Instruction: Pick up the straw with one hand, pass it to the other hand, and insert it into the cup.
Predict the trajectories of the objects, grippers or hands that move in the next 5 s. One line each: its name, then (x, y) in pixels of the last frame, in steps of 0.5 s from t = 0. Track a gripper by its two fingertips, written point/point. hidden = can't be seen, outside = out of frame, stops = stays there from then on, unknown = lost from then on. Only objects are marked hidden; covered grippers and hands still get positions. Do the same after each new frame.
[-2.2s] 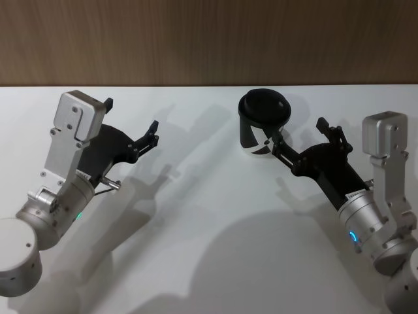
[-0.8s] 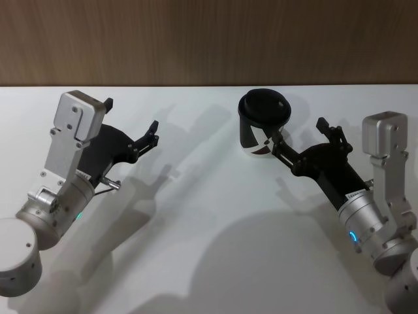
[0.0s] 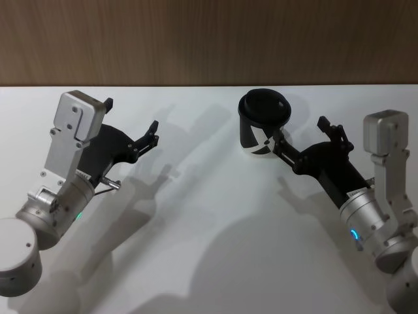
robot's right gripper: (278, 132)/(321, 119) (289, 134)/(332, 123) (301, 149)/(344, 139) (312, 165)/(356, 156) (320, 180)/(364, 172) (323, 186)/(366, 179) (324, 190)/(367, 182) stops

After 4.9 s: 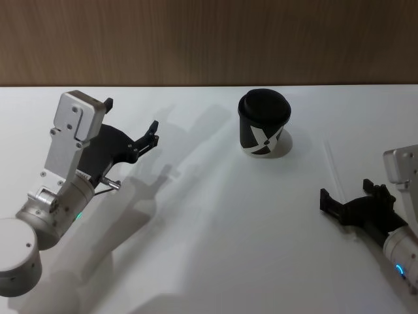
white translucent straw: (340, 190) (340, 190) (340, 190) (341, 190) (343, 186) (349, 166) (355, 130) (347, 104) (331, 88) (316, 75) (307, 72)
robot's right gripper: (324, 193)/(366, 182) (324, 193)/(362, 184) (333, 191)/(353, 186) (343, 191)/(346, 190) (344, 190)/(346, 190) (351, 172)/(353, 172) (363, 139)/(365, 138) (363, 107)/(365, 106) (350, 95)/(352, 94) (331, 90)/(332, 88) (323, 87)/(325, 85)

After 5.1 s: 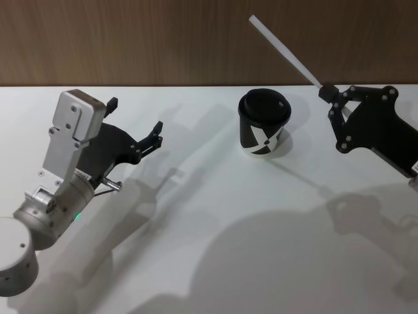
robot's left gripper: (116, 100)/(159, 124) (134, 94)/(176, 121) (158, 85)/(197, 113) (192, 77)/(226, 100) (242, 79)/(267, 91) (275, 68)/(293, 69) (280, 55)/(298, 53) (289, 53)/(307, 49) (296, 50)/(310, 47) (300, 50)/(305, 49) (300, 51)/(301, 51)

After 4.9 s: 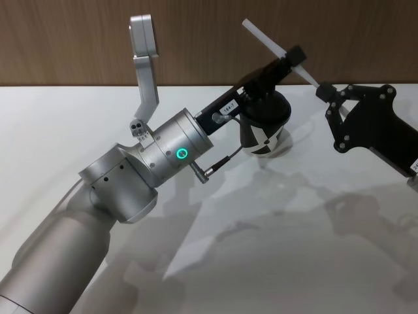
white translucent straw: (300, 70) (300, 69) (300, 67) (294, 57) (287, 46) (279, 34) (272, 29) (270, 30) (271, 33) (274, 39) (277, 40)
robot's left gripper: (300, 51)/(301, 51) (300, 52)/(301, 52) (303, 48)/(304, 48) (298, 35)/(299, 36) (285, 13)/(286, 14) (282, 4)/(284, 5) (279, 9)/(281, 10) (279, 12)/(281, 12) (279, 14)/(281, 15) (283, 21)/(285, 22) (285, 21)/(287, 22)
robot's right gripper: (320, 86)/(322, 84) (309, 93)/(327, 72) (299, 105)/(337, 61) (297, 108)/(340, 58) stops

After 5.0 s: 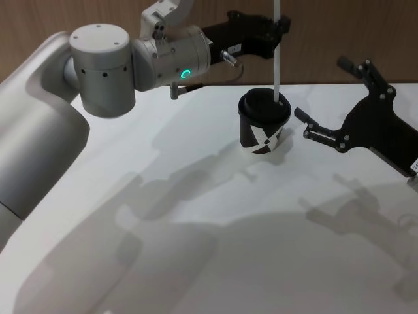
white translucent straw: (277, 40) (278, 43) (278, 51) (278, 60) (277, 89) stops
robot's left gripper: (285, 21)/(287, 22) (286, 24)/(288, 25) (286, 30)/(288, 31) (286, 41)/(287, 42) (285, 52)/(290, 55) (279, 51)/(300, 64) (272, 49)/(305, 69) (265, 50)/(298, 71) (255, 54)/(287, 76) (247, 48)/(279, 74) (242, 51)/(273, 80)
robot's right gripper: (297, 108)/(340, 58) (297, 108)/(340, 58) (297, 108)/(340, 58) (297, 108)/(340, 58) (297, 108)/(340, 58) (297, 108)/(340, 58) (297, 108)/(340, 58) (302, 96)/(348, 48) (310, 73)/(359, 35) (301, 71)/(346, 44) (283, 78)/(325, 55)

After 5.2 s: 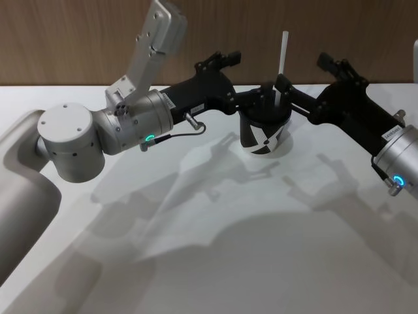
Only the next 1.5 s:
robot's left gripper: (240, 55)/(271, 85) (234, 62)/(265, 93) (231, 65)/(264, 95) (231, 66)/(263, 96)

